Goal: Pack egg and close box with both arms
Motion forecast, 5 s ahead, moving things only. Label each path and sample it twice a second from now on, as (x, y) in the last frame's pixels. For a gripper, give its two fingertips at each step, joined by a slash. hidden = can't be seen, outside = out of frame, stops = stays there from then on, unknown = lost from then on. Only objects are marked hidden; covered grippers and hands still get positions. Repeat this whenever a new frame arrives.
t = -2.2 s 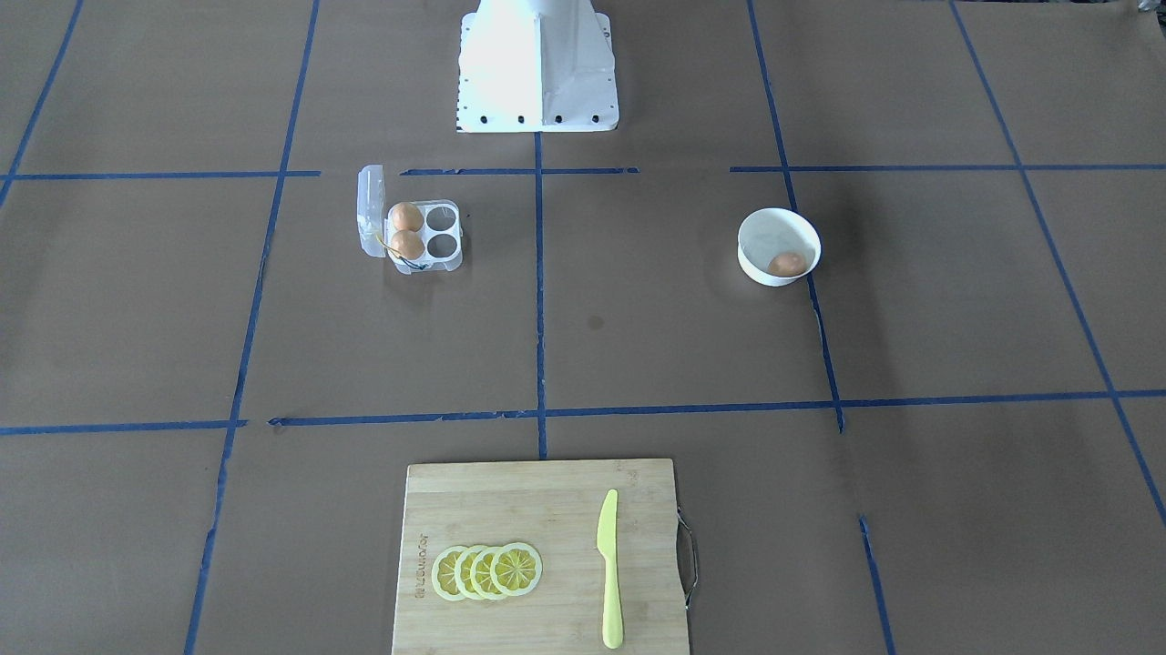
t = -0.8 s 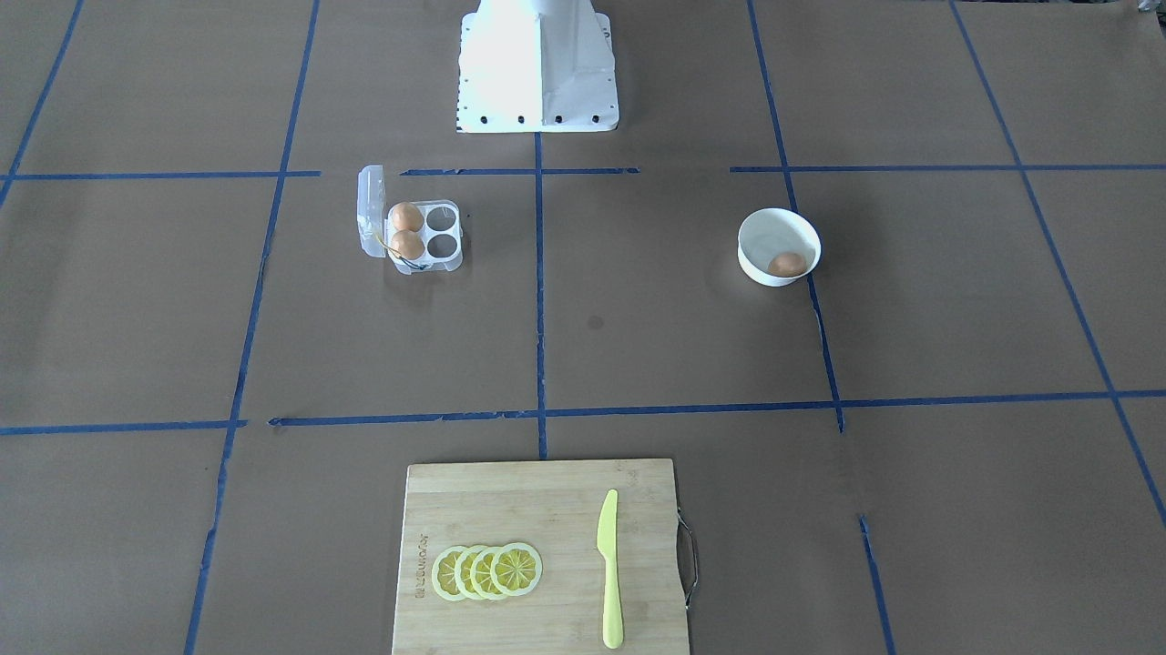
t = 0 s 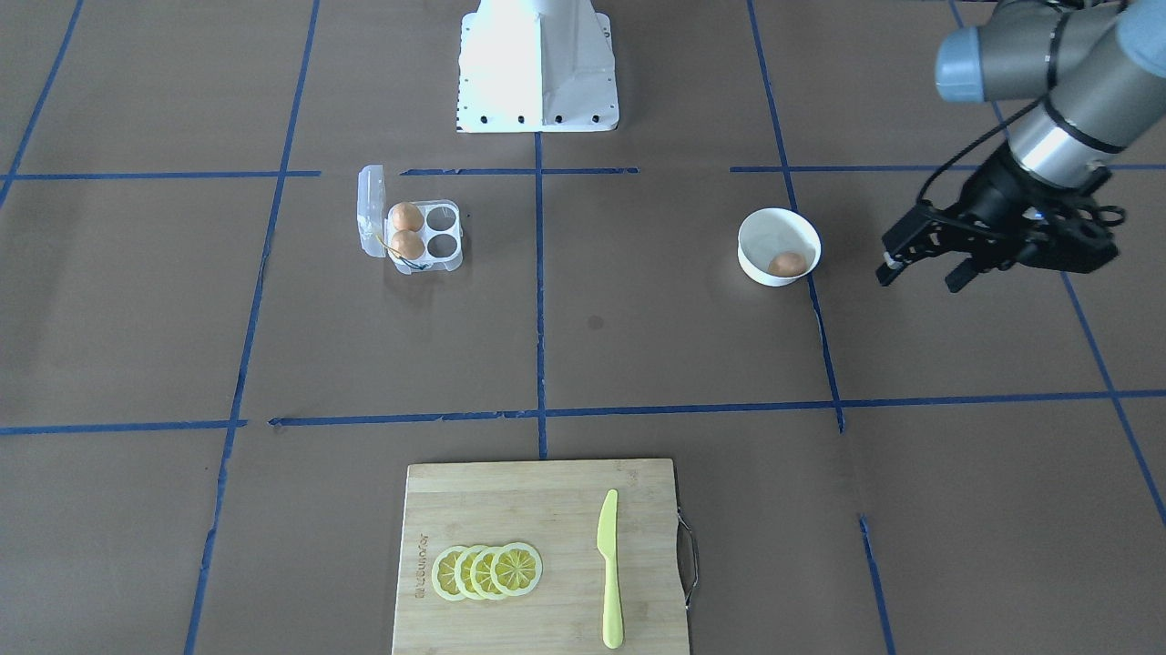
robot's left gripper: (949, 289)/(885, 282) (847, 260)/(788, 261) (818, 251)/(763, 256) (809, 249)/(756, 256) (803, 249)/(754, 256) (802, 253)/(756, 260) (802, 254)/(755, 262) (800, 257)/(756, 264) (798, 258)/(758, 265) stops

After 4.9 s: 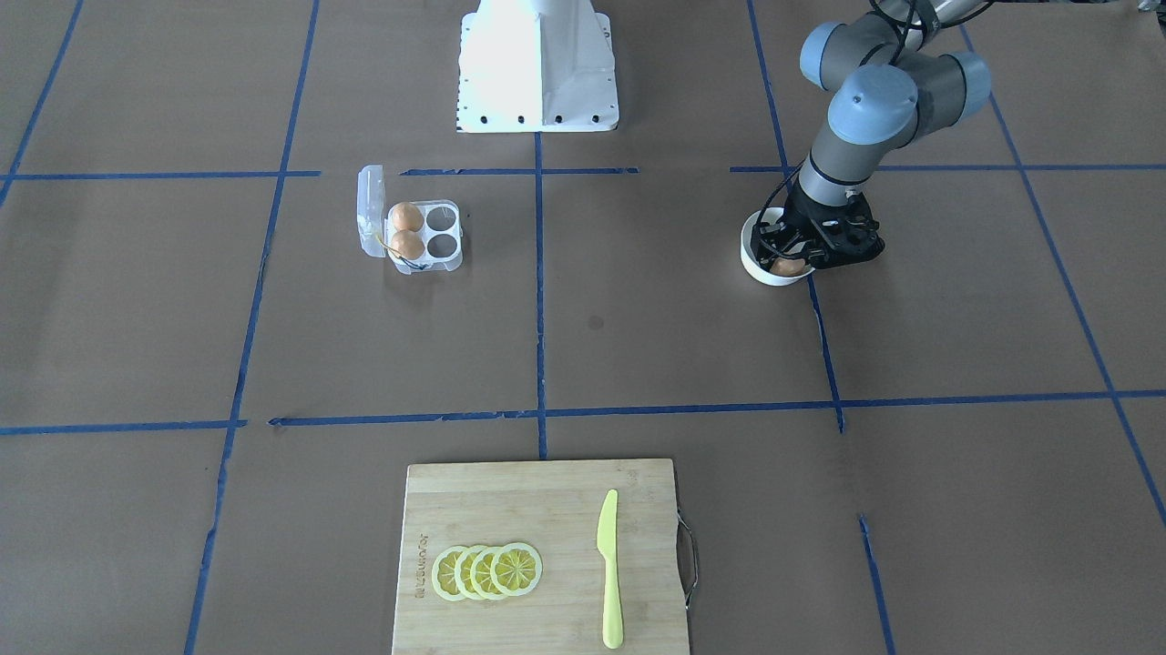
brown egg: (789, 264) (786, 271) (784, 279) (781, 285) (780, 287) (779, 290) (780, 295) (785, 303) (786, 296) (787, 287) (741, 266)
white bowl: (782, 246) (780, 255) (779, 264) (778, 271) (777, 272) (776, 273) (777, 277) stops
robot's left gripper: (801, 262)/(764, 269) (800, 263)/(766, 270) (783, 264)/(777, 264) (789, 261)/(766, 264) (793, 261)/(758, 267) (789, 280)/(750, 287) (805, 291)/(763, 301) (803, 298)/(760, 309) (799, 302)/(760, 312) (801, 297)/(763, 306) (801, 256)/(761, 267)

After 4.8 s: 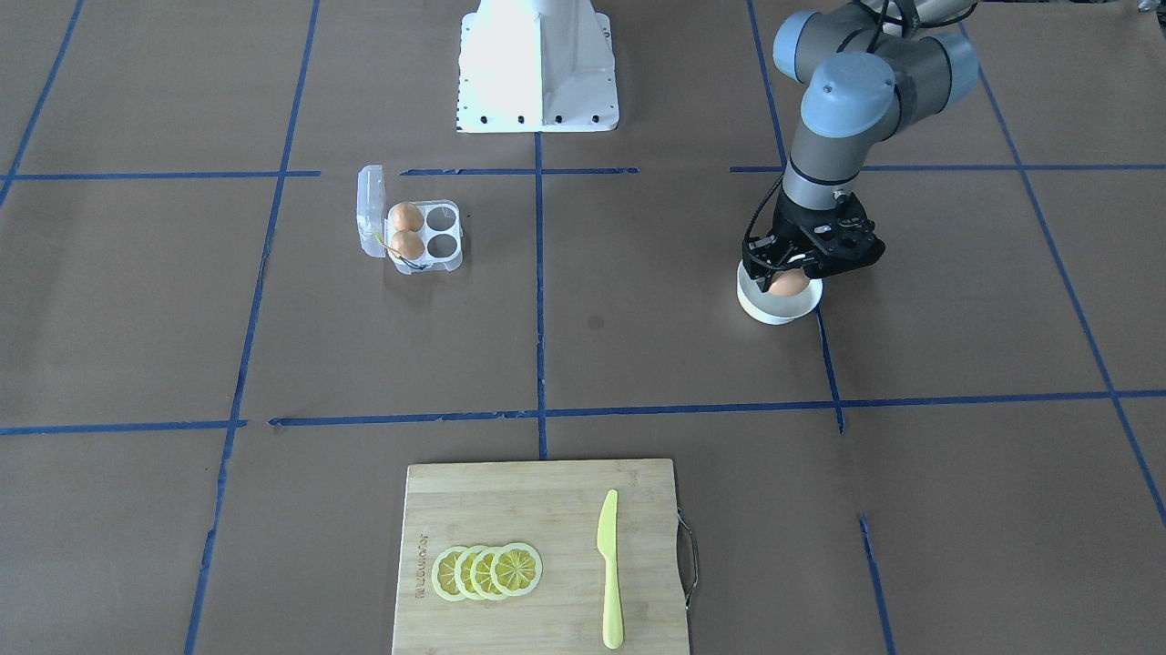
brown egg: (787, 282) (691, 249) (595, 215) (529, 210) (469, 211) (433, 215) (435, 226) (438, 237) stops
robot's left gripper: (803, 278)/(764, 288) (768, 244)/(726, 252) (621, 220)/(581, 216) (496, 200)/(461, 188) (445, 211)/(411, 198) (443, 217)/(409, 205) (457, 221)/(407, 202) (469, 231)/(416, 210) (561, 235)/(502, 220) (677, 257)/(608, 250) (829, 305)/(750, 295)
robot's right gripper: outside outside outside outside outside outside outside outside outside (173, 244)/(128, 251) (252, 218)/(251, 218)

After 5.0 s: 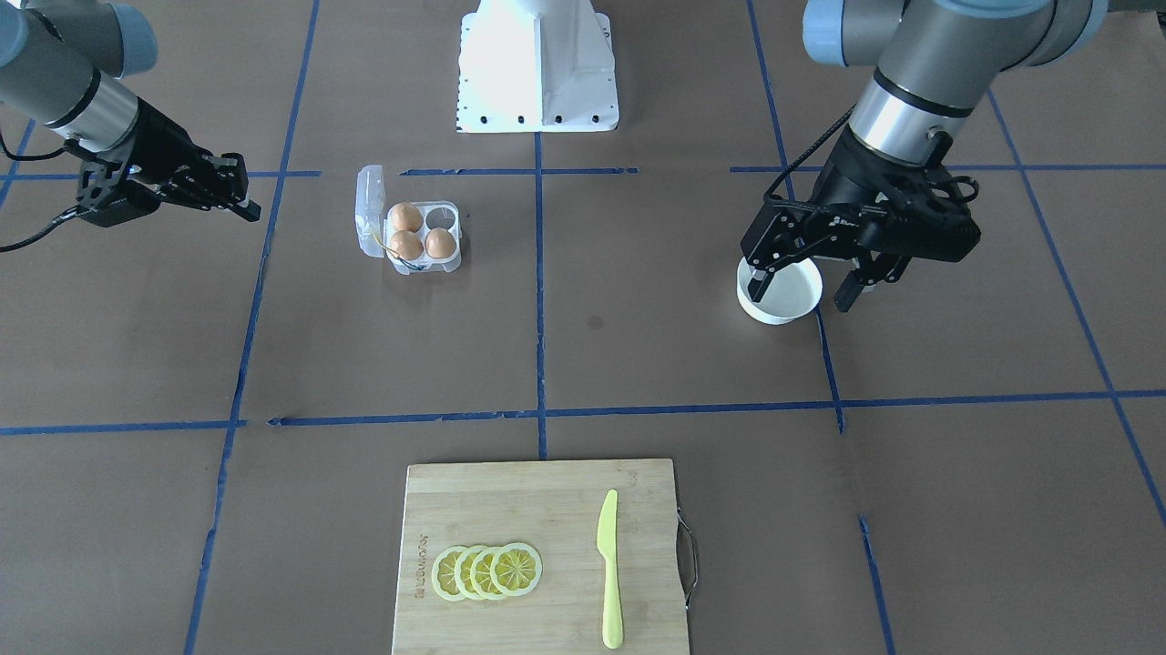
robot's left gripper: (833, 306)/(754, 296) (859, 314)/(778, 303) (874, 320)/(793, 308) (948, 325)/(868, 315) (1126, 330)/(1036, 317) outside outside outside outside outside outside
robot's right gripper: (257, 216)/(257, 216) (353, 203)/(353, 203) (467, 198)/(467, 198) (518, 185)/(485, 194) (452, 206)/(382, 216) (266, 256)/(176, 268) outside outside outside outside outside

